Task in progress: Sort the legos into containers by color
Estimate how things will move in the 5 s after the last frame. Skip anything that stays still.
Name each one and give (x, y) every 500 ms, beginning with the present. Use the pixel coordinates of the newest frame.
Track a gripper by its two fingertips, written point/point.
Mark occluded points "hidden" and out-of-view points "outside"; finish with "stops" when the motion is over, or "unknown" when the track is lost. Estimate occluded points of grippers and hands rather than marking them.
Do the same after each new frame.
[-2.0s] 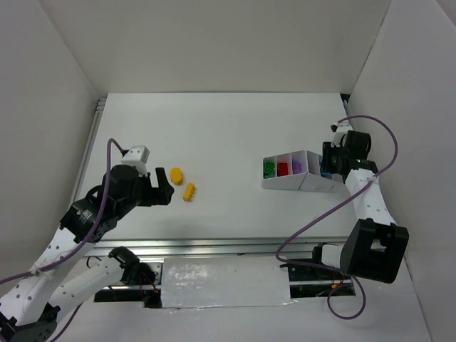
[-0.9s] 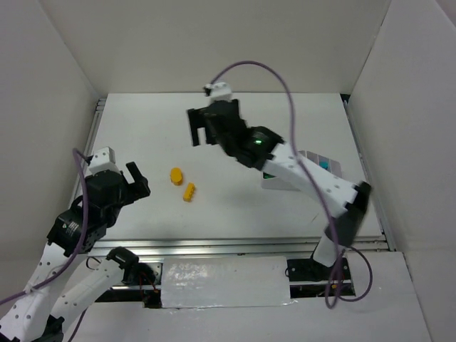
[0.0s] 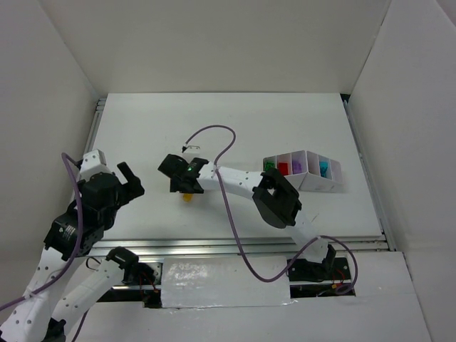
narrow yellow lego brick: (189, 192) (193, 192) (323, 116) (334, 145) (338, 164) (337, 172) (335, 173) stops
robot's right gripper: (178, 189)/(195, 189) (190, 192)/(196, 191) (322, 111)/(329, 111) (333, 154)/(340, 153) (339, 163)/(346, 163) (335, 172)/(342, 172) (337, 163)/(346, 162) (307, 128)/(331, 126) (177, 143)/(201, 138) (167, 179)/(189, 174) (171, 180)/(182, 178)

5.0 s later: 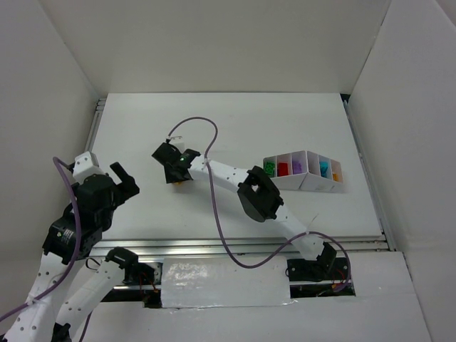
yellow oval lego piece: (176, 176) (188, 194) (209, 201) (222, 192) (224, 193) (221, 200) (216, 212) (229, 202) (268, 159) (314, 137) (340, 152)
robot's left gripper: (106, 190)/(131, 177) (140, 182)/(163, 175) (189, 182)/(202, 180) (212, 197)/(222, 196) (217, 195)/(223, 195) (217, 196)/(222, 198) (213, 208)/(213, 217) (214, 211)/(214, 220) (181, 173)/(201, 182) (157, 185)/(182, 190) (151, 186)/(176, 190)
robot's right gripper: (172, 180)/(182, 178) (187, 204)/(194, 197) (207, 211)/(210, 200) (216, 202)/(222, 191) (217, 204)/(223, 193) (223, 207)/(231, 186) (232, 220)/(226, 201) (216, 219)/(214, 213) (247, 176)/(252, 171) (318, 129)/(327, 130) (337, 154)/(346, 153)

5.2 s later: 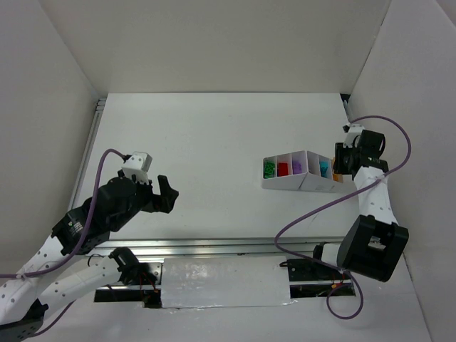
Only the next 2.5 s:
robot's left gripper: (152, 187)/(177, 192) (154, 188)/(179, 193) (155, 188)/(180, 194) (156, 188)/(181, 194) (137, 187)/(164, 186) (88, 173)/(119, 162)
robot's right gripper: (335, 166)/(344, 166) (335, 172)/(343, 172) (334, 171)/(346, 171) (333, 166)/(345, 166) (313, 132)/(338, 133) (337, 183)/(368, 184)

